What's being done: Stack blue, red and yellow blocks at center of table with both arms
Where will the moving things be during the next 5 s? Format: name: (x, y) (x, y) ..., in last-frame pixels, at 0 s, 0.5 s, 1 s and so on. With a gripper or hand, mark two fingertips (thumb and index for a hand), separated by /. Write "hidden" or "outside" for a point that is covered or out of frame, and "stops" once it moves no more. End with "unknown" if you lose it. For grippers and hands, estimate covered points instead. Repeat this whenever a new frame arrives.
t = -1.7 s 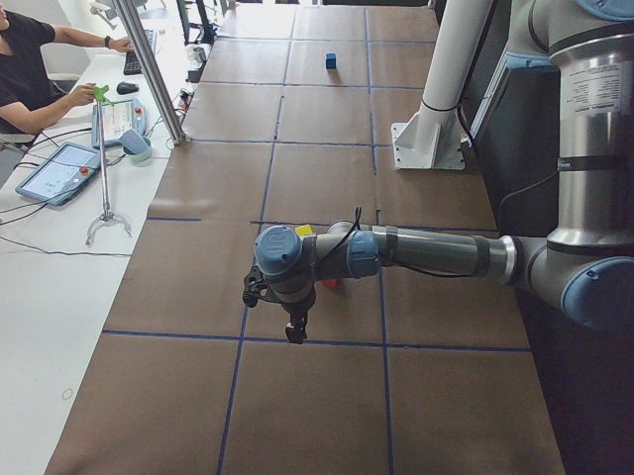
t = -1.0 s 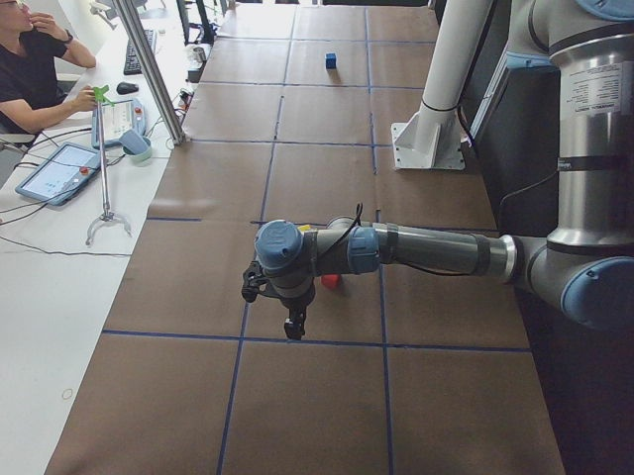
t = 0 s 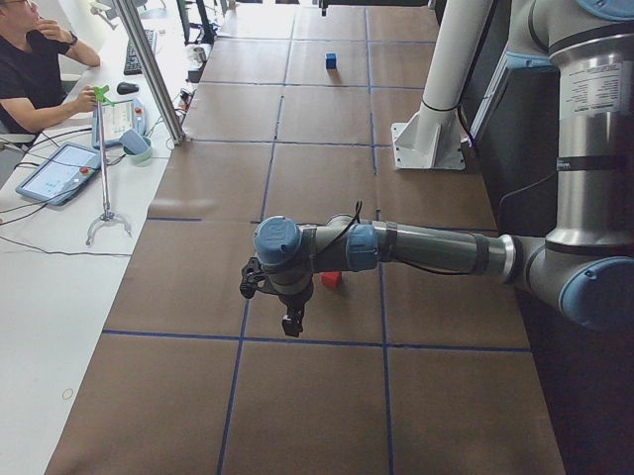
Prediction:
blue block: (331, 60) (331, 60) (331, 60) (331, 60) (331, 60) (331, 60) (322, 73) (313, 87) (311, 106) (309, 124) (308, 140)
human hand on the left: (92, 87)/(99, 92) (71, 69)/(78, 71) (55, 55)/(63, 55) outside outside outside outside outside outside outside outside
human hand on the right: (38, 32)/(30, 25) (36, 57)/(26, 54) (36, 76)/(25, 75) (42, 79)/(31, 76) stops
robot's left gripper: (300, 330)/(308, 295) (298, 327)/(307, 292) (298, 326)/(307, 291) (298, 326)/(307, 292) (298, 325)/(307, 291) (298, 324)/(307, 290) (298, 322)/(307, 287) (297, 319)/(307, 284) (295, 311)/(306, 278) stops
robot's right gripper: (325, 18)/(322, 10) (322, 36)/(321, 29) (325, 50)/(325, 41) (331, 58)/(329, 50) (333, 63)/(330, 54) (333, 66)/(331, 58) (326, 71)/(324, 65) (312, 95)/(312, 89) (303, 125)/(305, 119) (306, 143)/(308, 135) (309, 146)/(311, 137)

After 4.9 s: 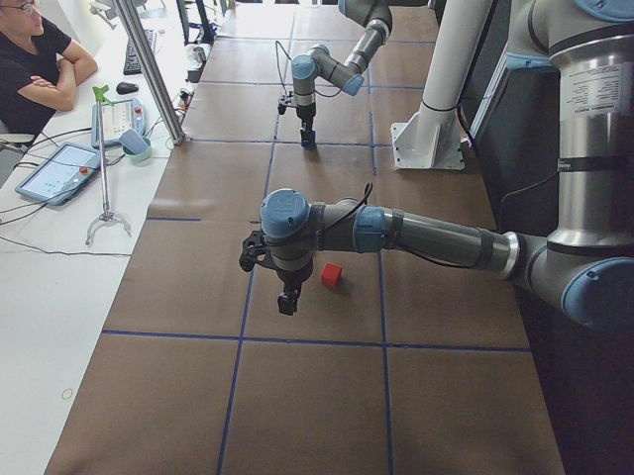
red block: (331, 275) (331, 275) (331, 275) (331, 275) (331, 275) (331, 275) (331, 275) (329, 264) (323, 232) (316, 189) (309, 146)
robot's left gripper: (294, 310)/(306, 276) (294, 309)/(306, 276) (294, 291)/(306, 262) (311, 274)/(324, 249) (326, 285)/(338, 261) (330, 284)/(340, 261) (327, 287)/(337, 265) (328, 282)/(334, 268) (320, 227)/(324, 214) (323, 155)/(324, 144) (307, 131)/(308, 121)
robot's right gripper: (308, 146)/(311, 137) (307, 146)/(310, 132) (303, 122)/(306, 110) (301, 102)/(303, 91) (300, 100)/(302, 89) (300, 99)/(302, 88) (302, 97)/(303, 86) (302, 96)/(303, 85) (304, 91)/(305, 81) (303, 87)/(304, 77) (305, 80)/(307, 69)

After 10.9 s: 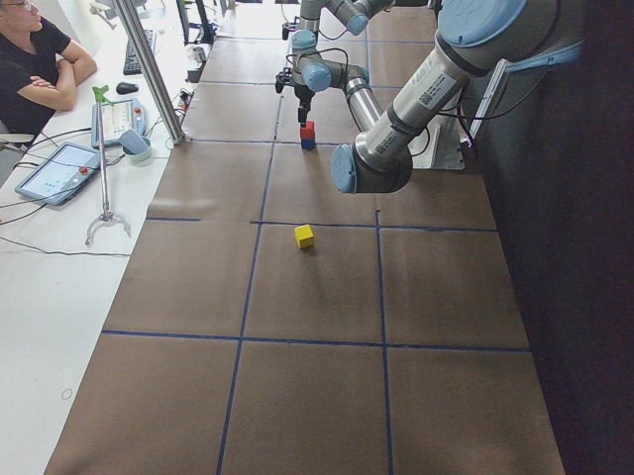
yellow block: (304, 236) (304, 236) (304, 236) (304, 236) (304, 236) (304, 236) (304, 236) (304, 231) (306, 202) (307, 149) (307, 119)
robot's left gripper: (305, 128)/(309, 113) (299, 141)/(303, 123) (303, 191)/(309, 171) (309, 227)/(310, 206) (309, 235)/(304, 214) (308, 242)/(303, 222) (306, 246)/(300, 226) (304, 243)/(300, 230) (305, 211)/(302, 198) (300, 146)/(299, 134) (305, 122)/(305, 112)
robot's right gripper: (305, 79)/(307, 68) (305, 76)/(306, 66) (305, 70)/(307, 60) (303, 66)/(305, 56) (303, 67)/(305, 56) (303, 68)/(305, 57) (303, 69)/(305, 58) (304, 69)/(306, 59) (304, 70)/(306, 60) (303, 68)/(305, 58) (302, 57)/(304, 47)

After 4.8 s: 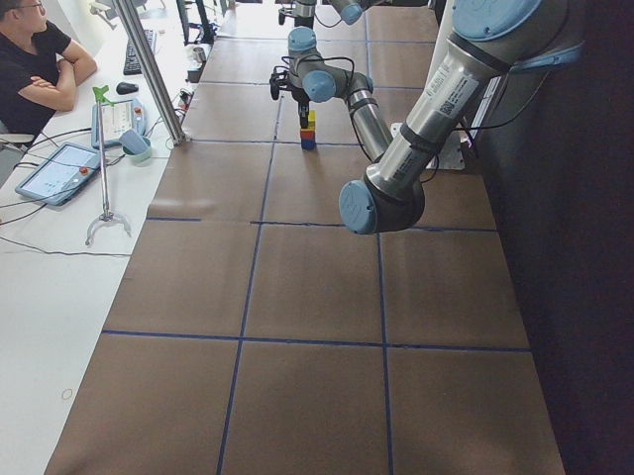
robot's left gripper: (304, 129)/(304, 117) (300, 117)/(301, 107) (297, 121)/(297, 111) (301, 123)/(302, 114) (302, 123)/(303, 114) (302, 123)/(303, 114) (303, 123)/(303, 114) (304, 124)/(304, 115) (306, 124)/(307, 115) (308, 122)/(309, 107) (306, 119)/(307, 102)
robot's right gripper: (302, 64)/(303, 54) (303, 52)/(304, 42) stops

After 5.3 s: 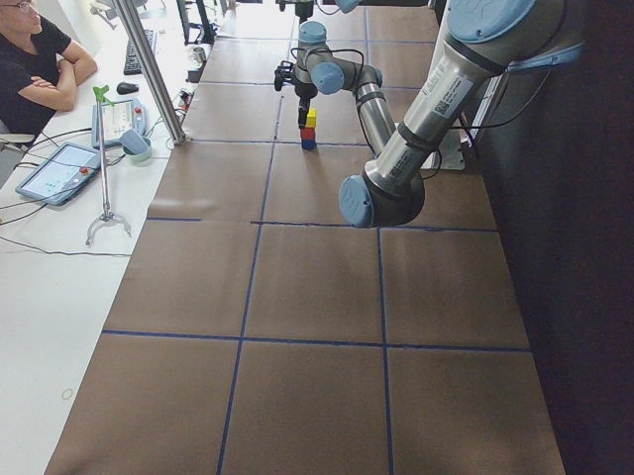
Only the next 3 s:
robot's left gripper: (302, 130)/(305, 112) (287, 176)/(296, 157) (275, 244)/(289, 219) (283, 331)/(295, 298) (288, 341)/(298, 306) stops
robot's right gripper: (303, 50)/(304, 40) (303, 38)/(303, 28) (311, 18)/(310, 9) (318, 6)/outside (319, 5)/outside (320, 9)/(320, 1) (320, 10)/(320, 2)

